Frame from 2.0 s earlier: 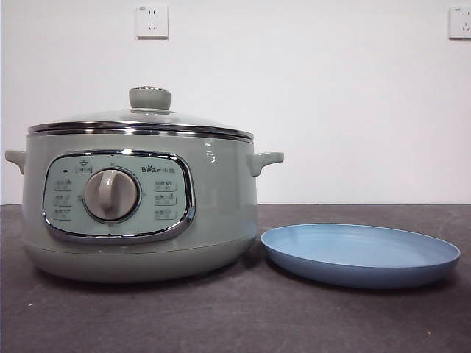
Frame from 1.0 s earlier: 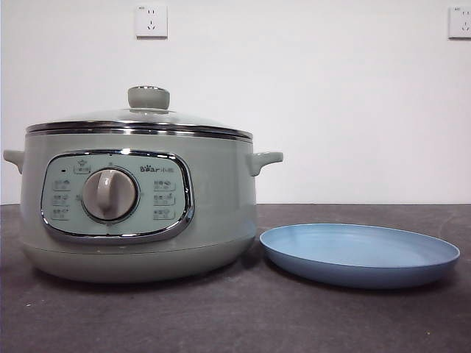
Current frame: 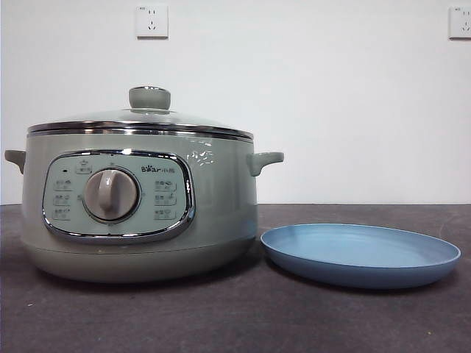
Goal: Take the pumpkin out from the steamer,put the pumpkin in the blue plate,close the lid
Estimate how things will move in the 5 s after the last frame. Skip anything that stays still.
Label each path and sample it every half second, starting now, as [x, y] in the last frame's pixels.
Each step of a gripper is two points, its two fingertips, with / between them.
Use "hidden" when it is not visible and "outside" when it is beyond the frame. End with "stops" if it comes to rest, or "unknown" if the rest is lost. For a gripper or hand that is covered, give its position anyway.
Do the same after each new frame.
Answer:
glass lid with knob: [141, 117] [141, 117] [141, 117] [141, 117] [141, 117] [141, 117] [141, 117] [142, 113] [134, 76] [88, 2] hidden
left gripper: outside outside [9, 14]/[37, 0] [91, 15]/[123, 0] [140, 83]/[183, 66] [137, 107]/[185, 95] [138, 107]/[176, 101] [140, 103]/[174, 99] [140, 74]/[174, 69] outside outside
right gripper: outside outside outside outside outside outside outside outside [404, 0]/[434, 27] [303, 5]/[347, 34] [171, 30]/[234, 71]

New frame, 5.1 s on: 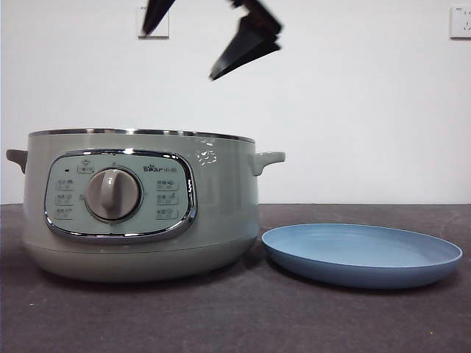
glass lid with knob: hidden hidden hidden [94, 2] [92, 3] [94, 3] [85, 8] [96, 33] [124, 77] [141, 110] [144, 118]
orange toy pumpkin: hidden hidden hidden [355, 24] [382, 138] [367, 233] stops
left gripper: outside outside outside outside outside outside outside outside [124, 52]/[159, 54] [139, 98]/[173, 96] [142, 109]/[176, 107]
right gripper: [144, 35]/[211, 79] [107, 153]/[172, 165] [186, 125]/[252, 127] [317, 20]/[387, 11] [345, 142]/[417, 129] [330, 238]/[394, 223] [322, 179]/[396, 176] [342, 47]/[404, 58] [377, 0]/[424, 6] [382, 0]/[427, 5] [386, 0]/[431, 10]

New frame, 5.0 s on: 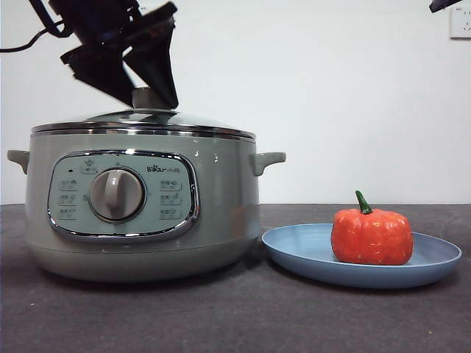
left gripper: [142, 109]/[176, 107] [110, 54]/[155, 41] outside outside outside outside outside outside outside outside outside
right gripper: [386, 0]/[431, 10] [401, 0]/[440, 20] outside outside outside outside [419, 0]/[457, 3] stops

